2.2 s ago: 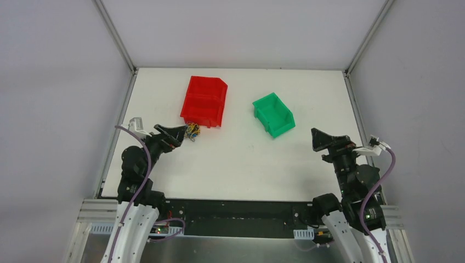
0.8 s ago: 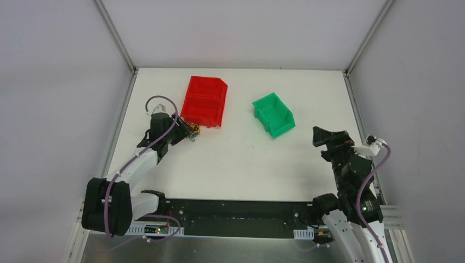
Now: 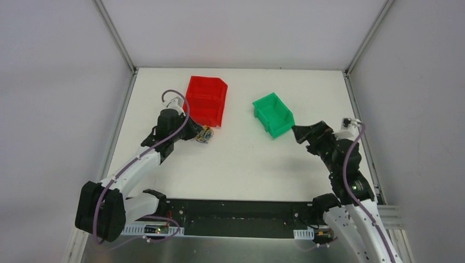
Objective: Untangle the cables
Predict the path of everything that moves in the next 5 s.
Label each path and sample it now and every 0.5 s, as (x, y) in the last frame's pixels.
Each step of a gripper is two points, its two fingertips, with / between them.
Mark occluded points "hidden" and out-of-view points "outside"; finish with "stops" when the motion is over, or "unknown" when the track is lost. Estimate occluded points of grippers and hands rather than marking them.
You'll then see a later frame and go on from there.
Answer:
tangled multicolored cable bundle: (205, 134) (230, 135) (241, 140) (245, 147) (247, 151) (251, 157) (255, 157) (263, 151) (262, 154) (265, 153) (265, 153)
thin blue cable: (206, 136) (231, 137) (241, 141) (245, 148) (247, 152) (251, 157) (255, 156) (263, 151) (262, 153) (265, 152) (266, 152)
robot's left gripper: (203, 126)/(203, 126) (228, 128)/(228, 128) (242, 134)/(242, 134) (244, 139)/(244, 139) (251, 143)/(251, 143) (254, 150)/(254, 150) (253, 146)/(254, 148) (241, 135)/(248, 141) (240, 143)/(254, 149) (248, 144)/(259, 148) (259, 142)/(260, 143)
robot's right gripper: (293, 126)/(306, 135) (268, 132)/(280, 136) (254, 144)/(264, 145) (251, 145)/(260, 143) (252, 145)/(261, 144) (252, 145)/(260, 143) (260, 139)/(260, 139) (265, 137)/(265, 137) (268, 135)/(268, 135) stops

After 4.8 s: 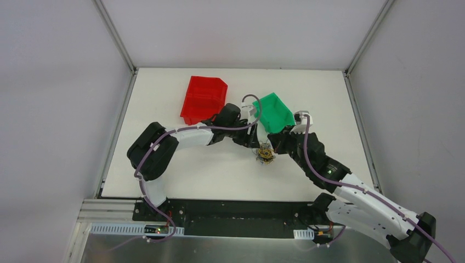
tangled multicolored cable bundle: (265, 153) (266, 153) (261, 140) (251, 137) (244, 140) (236, 144) stops
thin blue cable: (266, 153) (267, 151) (271, 138) (280, 134) (268, 135) (256, 136) (253, 136) (251, 135) (249, 132) stops
robot's left gripper: (253, 142)/(261, 145) (259, 143)/(259, 143) (238, 129)/(238, 129) (204, 122)/(204, 122) (199, 122)/(199, 122) (228, 130)/(228, 130) stops
robot's right gripper: (269, 135)/(269, 135) (272, 135)/(272, 135) (296, 134)/(296, 134) (323, 136)/(323, 136) (324, 136)/(326, 139) (276, 134)/(290, 140) (257, 132)/(268, 139) (252, 133)/(262, 141) (247, 136)/(254, 140) (254, 135)/(257, 137) (259, 136)/(261, 137)

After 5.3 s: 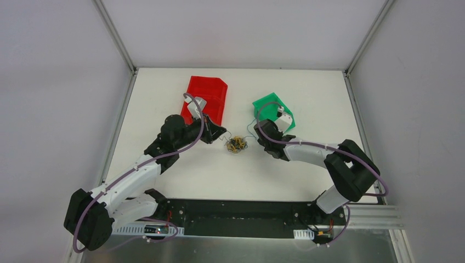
tangled multicolored cable bundle: (236, 144) (233, 146) (233, 146) (233, 146) (235, 144) (253, 137) (255, 138) (231, 142) (210, 145) stops
thin blue cable: (250, 131) (249, 131) (248, 131) (247, 131) (249, 134) (269, 134) (284, 135) (302, 143) (313, 147) (300, 135) (297, 116)
robot's left gripper: (226, 128)/(226, 128) (225, 127)/(225, 127) (225, 127)/(225, 127) (225, 127)/(225, 127) (224, 127)/(224, 127) (221, 126)/(221, 126) (202, 126)/(202, 126) (181, 125)/(181, 125) (175, 126)/(175, 126) (193, 124)/(193, 124) (194, 123)/(194, 123)
robot's right gripper: (263, 136)/(265, 137) (256, 134)/(265, 138) (246, 133)/(255, 138) (244, 135)/(250, 142) (248, 131)/(248, 131) (279, 122)/(279, 122) (313, 131)/(313, 131) (337, 142)/(337, 142) (336, 140)/(336, 140) (311, 125)/(311, 125) (311, 95)/(311, 95)

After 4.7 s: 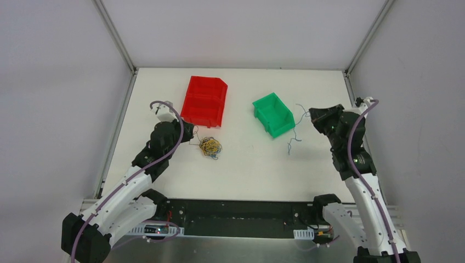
thin blue cable: (296, 127) (298, 106) (280, 95) (277, 98) (275, 114) (275, 116) hidden (272, 120) hidden (272, 120) (272, 120)
robot's right gripper: (312, 109)/(312, 109) (307, 87)/(307, 87) (291, 77)/(291, 77) (281, 87)/(281, 87) (278, 104)/(278, 104) (278, 103)/(278, 103) (267, 115)/(267, 115) (268, 104)/(273, 104) (249, 110)/(262, 109) (219, 146)/(229, 141) (208, 142)/(216, 136)

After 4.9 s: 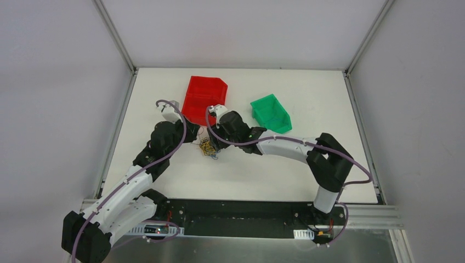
tangled multicolored cable bundle: (210, 147) (210, 147) (210, 148) (222, 142) (233, 138) (242, 138) (242, 141) (240, 145) (238, 149) (235, 151) (232, 151)
robot's left gripper: (199, 124)/(199, 124) (197, 123)/(197, 123) (196, 123)/(196, 123) (196, 123)/(196, 123) (188, 127)/(188, 127) (178, 131)/(178, 131) (160, 133)/(160, 133) (170, 133)/(184, 125) (222, 132)/(239, 138) (238, 142)/(250, 148) (233, 143)/(233, 143)
robot's right gripper: (210, 143)/(219, 138) (206, 144)/(210, 140) (208, 147)/(213, 143) (218, 142)/(218, 142) (262, 122)/(262, 122) (305, 120)/(305, 120) (350, 135)/(350, 135) (328, 123)/(328, 123) (313, 122)/(313, 122) (310, 121)/(310, 121) (327, 128)/(327, 128)

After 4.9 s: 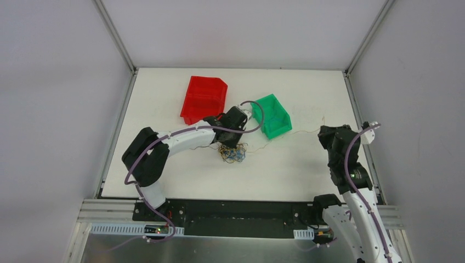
tangled multicolored cable bundle: (232, 152) (228, 147) (223, 143) (220, 140) (220, 140) (231, 127) (245, 117) (250, 127) (252, 137) (254, 142) (252, 142)
robot's left gripper: (236, 144)/(236, 144) (190, 132)/(190, 132) (202, 127)/(202, 127) (206, 127)/(206, 127) (205, 127)/(205, 127) (196, 127)/(196, 127) (176, 130)/(176, 130) (171, 131)/(171, 131) (180, 130)/(181, 129) (221, 129)/(236, 136) (250, 116)/(260, 130)
robot's right gripper: (323, 126)/(323, 126) (358, 145)/(358, 145) (293, 121)/(304, 128) (231, 134)/(243, 128) (234, 132)/(238, 130) (253, 114)/(253, 114) (315, 93)/(315, 93) (355, 97)/(355, 97) (316, 95)/(316, 95) (279, 98)/(279, 98) (279, 96)/(279, 96)

